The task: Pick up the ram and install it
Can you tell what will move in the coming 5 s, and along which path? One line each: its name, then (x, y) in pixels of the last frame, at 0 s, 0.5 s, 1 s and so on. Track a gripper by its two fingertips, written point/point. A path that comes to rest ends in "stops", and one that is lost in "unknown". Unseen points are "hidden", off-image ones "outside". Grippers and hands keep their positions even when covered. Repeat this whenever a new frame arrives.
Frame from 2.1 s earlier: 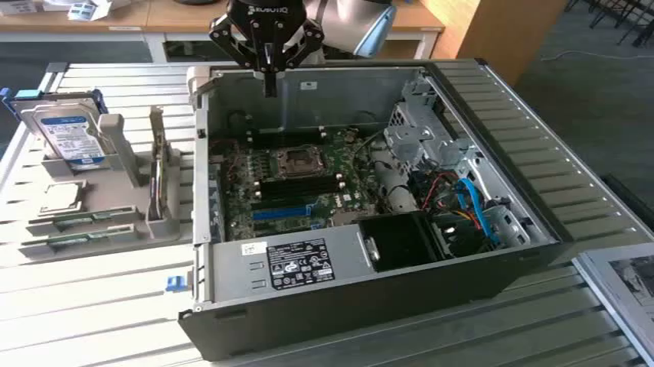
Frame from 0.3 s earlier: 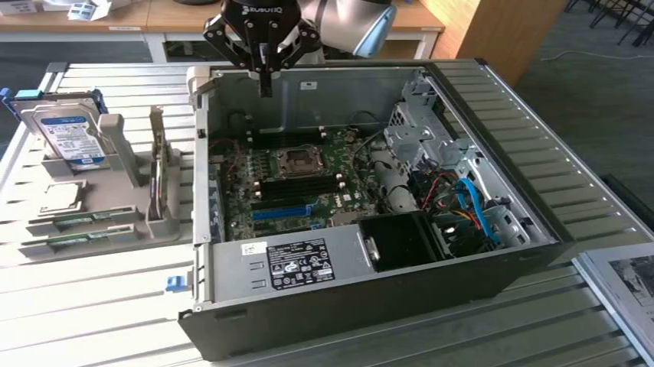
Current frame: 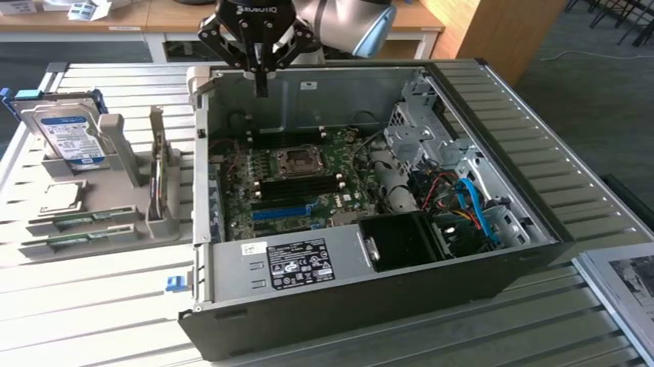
black Robotiq gripper: (259, 96)/(265, 96) (251, 97)/(257, 97) (244, 97)/(250, 97) (237, 97)/(243, 97) (229, 97)/(235, 97) (222, 97)/(228, 97) (214, 98)/(220, 98) (206, 98)/(212, 98) (197, 99)/(204, 99) (189, 99)/(196, 99) (180, 100)/(187, 100)

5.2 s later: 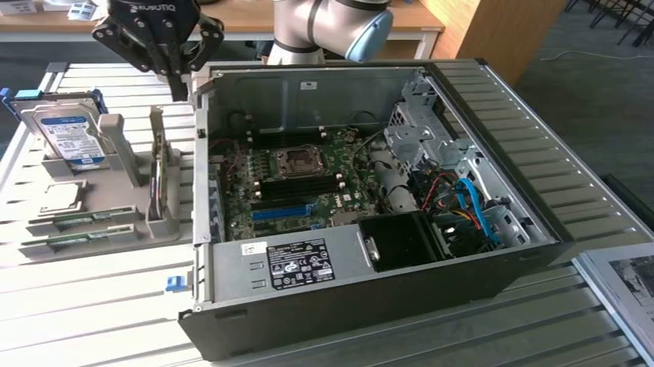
black Robotiq gripper: (177, 100)/(184, 100) (167, 100)/(174, 100) (157, 100)/(164, 100) (145, 101)/(152, 100) (133, 102)/(140, 101) (119, 102)/(126, 102) (104, 103)/(111, 103) (89, 104)/(97, 103) (75, 104)/(83, 104) (61, 105)/(69, 105) (46, 106)/(55, 105)

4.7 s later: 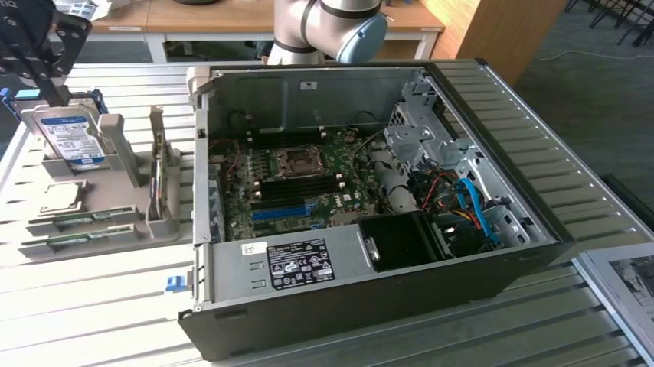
black Robotiq gripper: (55, 105)/(63, 105) (41, 106)/(49, 105) (26, 107)/(34, 106) (18, 107)/(26, 106) stops

